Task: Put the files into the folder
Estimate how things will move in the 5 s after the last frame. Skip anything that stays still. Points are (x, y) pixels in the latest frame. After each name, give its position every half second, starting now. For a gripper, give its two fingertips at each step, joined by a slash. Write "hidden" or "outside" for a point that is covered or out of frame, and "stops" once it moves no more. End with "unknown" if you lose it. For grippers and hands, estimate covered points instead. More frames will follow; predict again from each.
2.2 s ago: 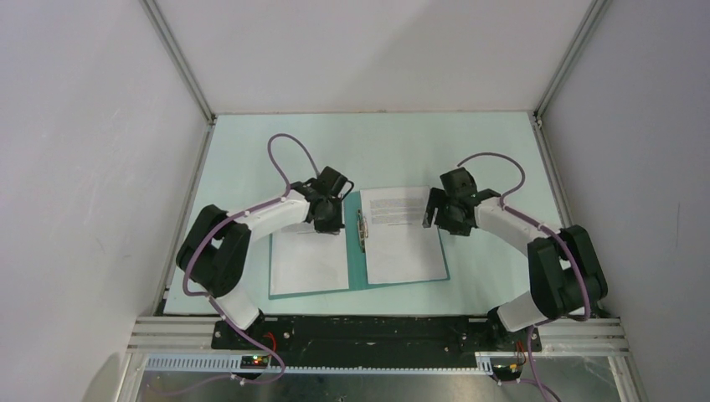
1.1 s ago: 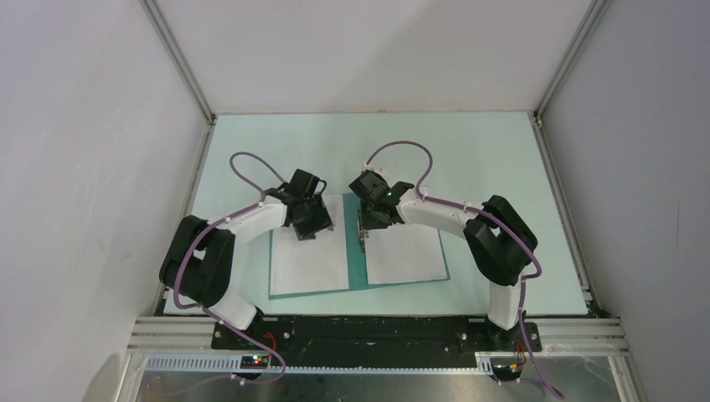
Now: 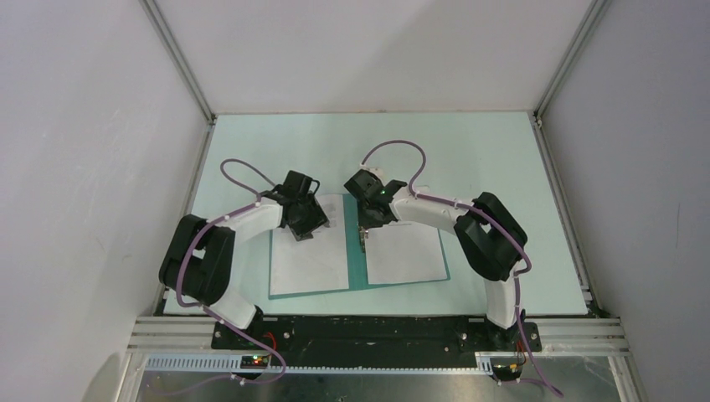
robot's left gripper: (312, 235)/(327, 225) (312, 235)/(327, 225) (317, 228)/(332, 219) (352, 227)/(359, 225) (356, 235)/(358, 234) (352, 230)/(356, 229) (357, 224)/(360, 223) (358, 231)/(358, 231) (351, 232)/(354, 232) (352, 226)/(360, 223) (356, 228)/(358, 227)

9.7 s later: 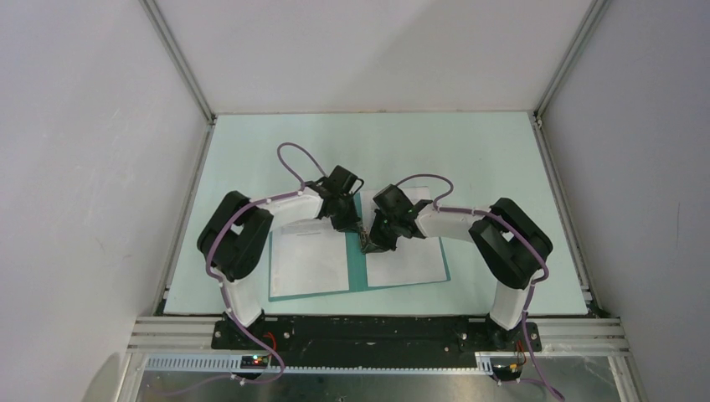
teal folder: (357, 242) (357, 242) (357, 242) (357, 242) (357, 242) (359, 244) (359, 244) (359, 244) (360, 244) (370, 238) (375, 238)
white printed sheet: (402, 235) (402, 235) (402, 238) (402, 238) (402, 238) (404, 237) (404, 237) (404, 237) (405, 236) (416, 228) (420, 231)
robot's left gripper: (358, 230)/(359, 229) (360, 230)/(360, 230) (361, 230)/(361, 230) (360, 230)/(360, 230) (360, 230)/(360, 230) (359, 228)/(365, 226) (287, 202)/(312, 186) (261, 248)/(286, 230) (261, 252)/(285, 233) (269, 259)/(293, 240) (277, 257)/(300, 239)
robot's right gripper: (366, 250)/(366, 251) (366, 251)/(366, 251) (365, 251)/(365, 251) (364, 250)/(365, 250) (364, 250)/(366, 250) (368, 246)/(375, 248) (355, 232)/(370, 230) (362, 237)/(374, 233) (362, 239)/(371, 236) (377, 228)/(378, 228) (377, 228)/(378, 228)

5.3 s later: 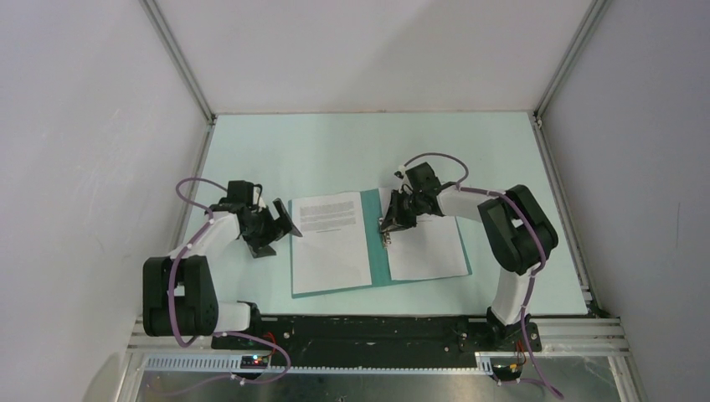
teal folder: (377, 238) (374, 234) (374, 232) (373, 230) (372, 226) (372, 224) (373, 223) (378, 228) (383, 232) stops
white printed sheet: (423, 232) (420, 228) (420, 226) (420, 227) (418, 232) (400, 233) (386, 233) (386, 233) (386, 233) hidden hidden
robot's left gripper: (276, 252)/(299, 235) (277, 251)/(300, 235) (284, 246)/(305, 230) (287, 241)/(307, 225) (287, 219)/(306, 204) (311, 204)/(331, 193) (335, 197)/(361, 189) (367, 192)/(394, 186) (376, 220)/(401, 215) (357, 202)/(384, 198) (305, 188)/(336, 185)
robot's right gripper: (380, 230)/(381, 230) (377, 225)/(378, 225) (378, 221)/(379, 221) (380, 218)/(380, 219) (380, 222)/(380, 222) (356, 227)/(357, 228) (342, 220)/(354, 223) (410, 199)/(425, 209) (430, 210)/(448, 220) (419, 211)/(445, 224) (422, 203)/(449, 214)

